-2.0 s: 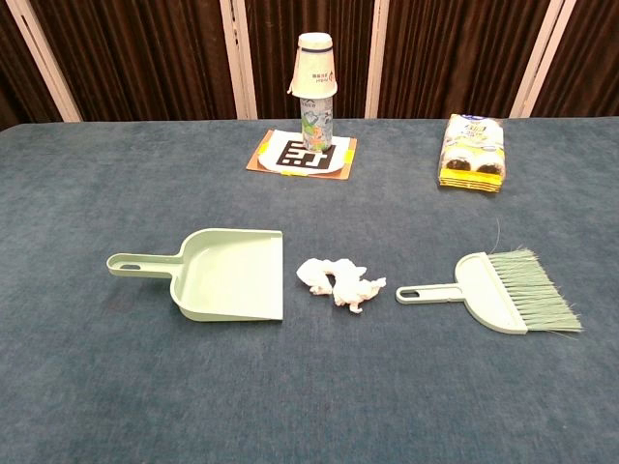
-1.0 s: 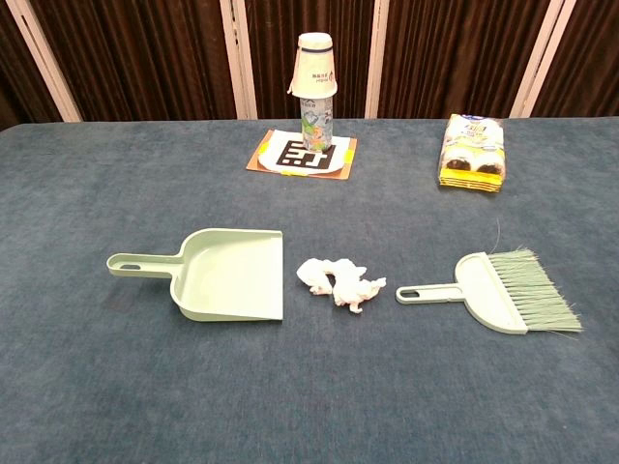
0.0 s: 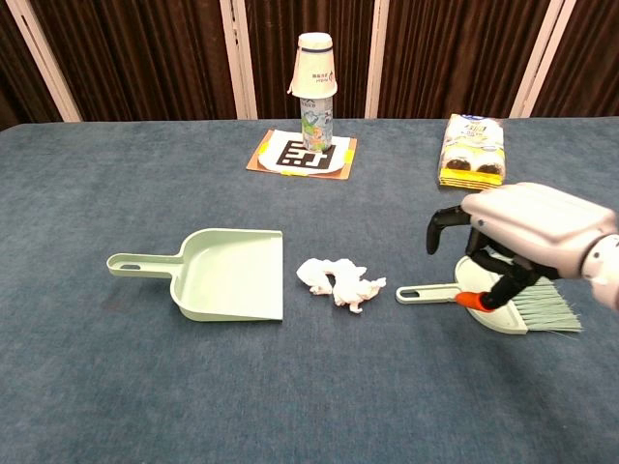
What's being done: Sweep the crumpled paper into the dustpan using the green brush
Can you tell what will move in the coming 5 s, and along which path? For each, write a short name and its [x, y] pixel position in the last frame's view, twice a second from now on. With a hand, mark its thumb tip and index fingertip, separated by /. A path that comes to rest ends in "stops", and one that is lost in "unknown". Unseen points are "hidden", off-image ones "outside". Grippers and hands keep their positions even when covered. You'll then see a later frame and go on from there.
green dustpan: [219, 274] [219, 274] [219, 274] [219, 274] [219, 274] [219, 274] [219, 274] [219, 274] [219, 274] [224, 276] [240, 282]
green brush: [500, 293] [500, 293] [503, 295] [504, 292] [469, 265] [445, 227] [454, 209] [462, 208] [465, 212] [463, 216] [447, 225]
left robot hand: outside outside outside outside outside [8, 236]/[21, 167] [50, 253]/[102, 191] [105, 261]/[131, 221] [121, 280]/[142, 246] [139, 285]/[156, 256] [161, 282]/[176, 258]
right robot hand: [458, 298]/[431, 251] [436, 301]/[417, 268] [445, 306]/[436, 285] [449, 301]/[441, 280] [433, 252]/[428, 230] [437, 195]/[435, 167] [452, 176]/[449, 140] [463, 176]/[458, 139] [468, 179]/[463, 142] [466, 184]/[461, 147] [448, 189]/[443, 153]

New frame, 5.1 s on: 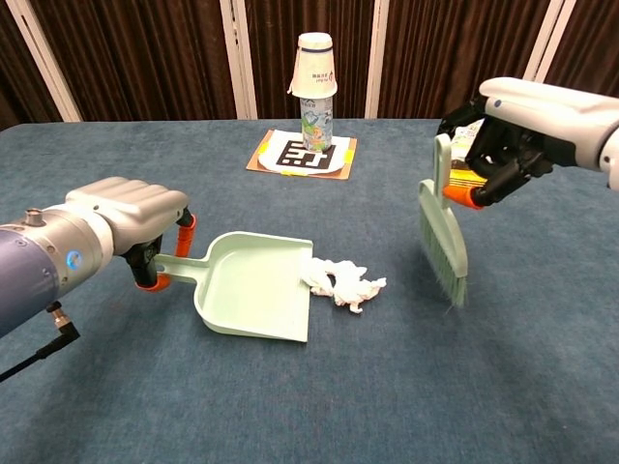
green dustpan: [244, 283] [251, 287] [267, 293] [276, 299] [279, 300] [284, 301] stops
green brush: [444, 226] [399, 258] [282, 255] [315, 236] [352, 265] [289, 277] [264, 240] [320, 187] [418, 180] [520, 152] [513, 227]
crumpled white paper: [342, 282] [344, 283] [273, 305] [278, 309] [281, 312] [274, 312] [266, 312] [275, 310] stops
left robot hand: [165, 281]/[180, 258] [173, 286]/[186, 263] [188, 295]/[201, 273] [196, 299]/[208, 277] [198, 304]/[210, 280] [204, 307]/[216, 283] [205, 305]/[222, 265] [192, 291]/[220, 216] [149, 220]/[183, 129] [40, 174]/[77, 44] [0, 185]/[38, 64]
right robot hand: [445, 190]/[439, 155] [384, 226]/[382, 200] [267, 208]/[268, 181] [300, 193]/[301, 165] [333, 227]/[331, 201] [263, 234]/[265, 210] [243, 188]/[249, 163] [307, 139]/[312, 107] [413, 140]/[414, 94] [522, 126]/[517, 82] [520, 211]/[499, 175]

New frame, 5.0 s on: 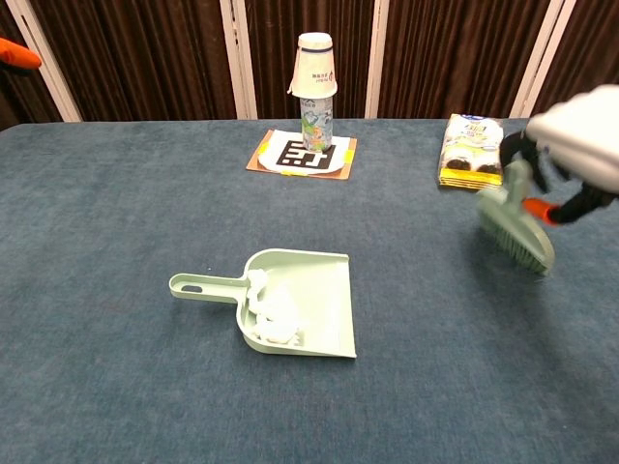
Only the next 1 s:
green brush: [516, 223] [485, 280] [485, 280]
left robot hand: [0, 184]/[39, 63] [0, 198]/[22, 84] outside
right robot hand: [525, 204]/[507, 174] [453, 302]/[392, 189] outside

